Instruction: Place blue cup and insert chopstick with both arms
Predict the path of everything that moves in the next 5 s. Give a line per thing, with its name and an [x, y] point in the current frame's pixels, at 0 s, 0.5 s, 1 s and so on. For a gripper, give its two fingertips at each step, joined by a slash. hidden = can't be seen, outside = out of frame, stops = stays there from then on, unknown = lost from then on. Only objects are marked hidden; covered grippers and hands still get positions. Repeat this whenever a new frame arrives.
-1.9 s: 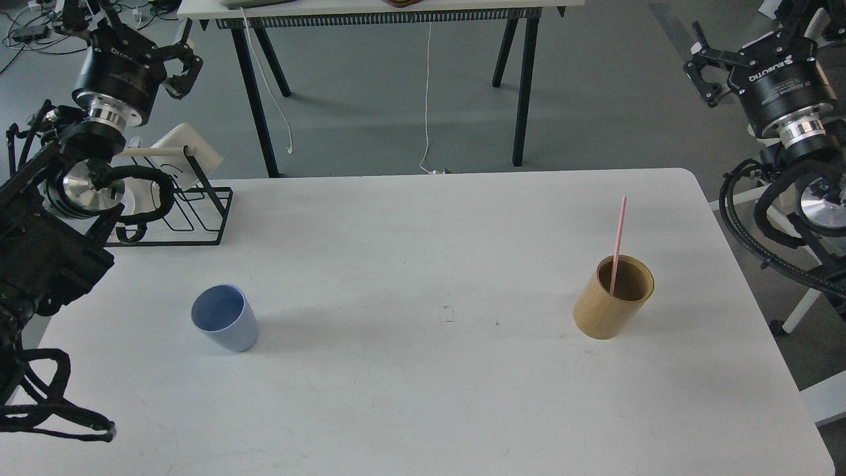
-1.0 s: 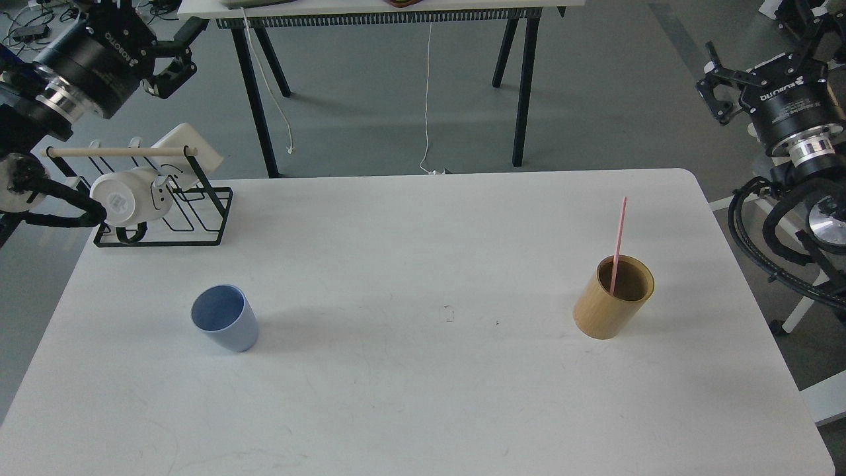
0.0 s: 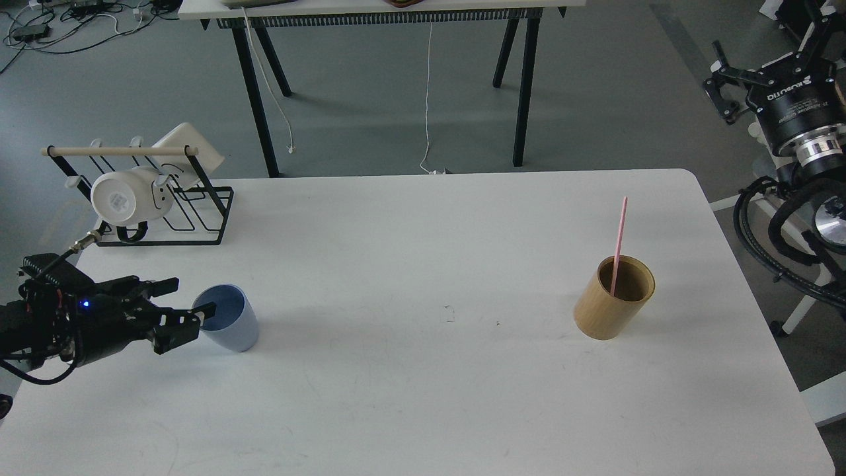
blue cup: [225, 319] [244, 293] [263, 268] [371, 293] [486, 325] [481, 330] stops
robot's left gripper: [209, 304]/[179, 285] [208, 296]/[207, 296] [241, 244]/[240, 243] [463, 268]/[461, 266] [478, 301]/[475, 298] [469, 307]/[463, 298] [489, 293]/[462, 260] [431, 77]/[402, 101] outside outside outside/[183, 29]
robot's right gripper: outside/[719, 38] outside/[721, 38] outside/[727, 21] outside outside outside/[785, 1] outside/[787, 3] outside/[820, 12] outside/[767, 57] [676, 107]/[703, 127] [629, 208]/[659, 212]

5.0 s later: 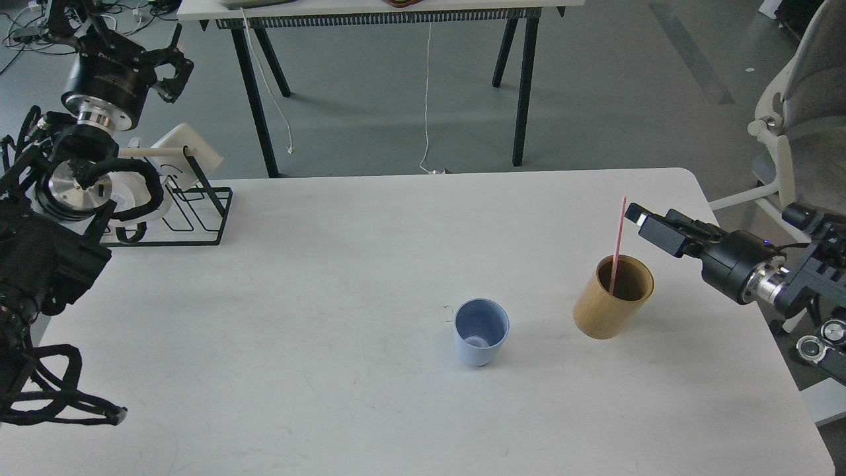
pink chopstick: [616, 262] [616, 262] [619, 261] [636, 251] [652, 152] [538, 204] [499, 258] [481, 286] [482, 299] stops
robot's left gripper: outside/[183, 30] outside/[180, 35] outside/[178, 36] outside/[175, 34] outside/[157, 25] outside/[167, 34] outside/[165, 34] outside/[164, 33] outside/[164, 33] outside/[163, 34] outside/[196, 34]
robot's right gripper: [629, 209]/[658, 214] [614, 232]/[634, 230] [613, 230]/[618, 229] [625, 222]/[629, 221] [681, 122]/[685, 121] [530, 159]/[532, 159] [503, 218]/[506, 217] [472, 255]/[475, 254] [471, 262]/[483, 258] [534, 103]/[563, 116] outside/[642, 45]

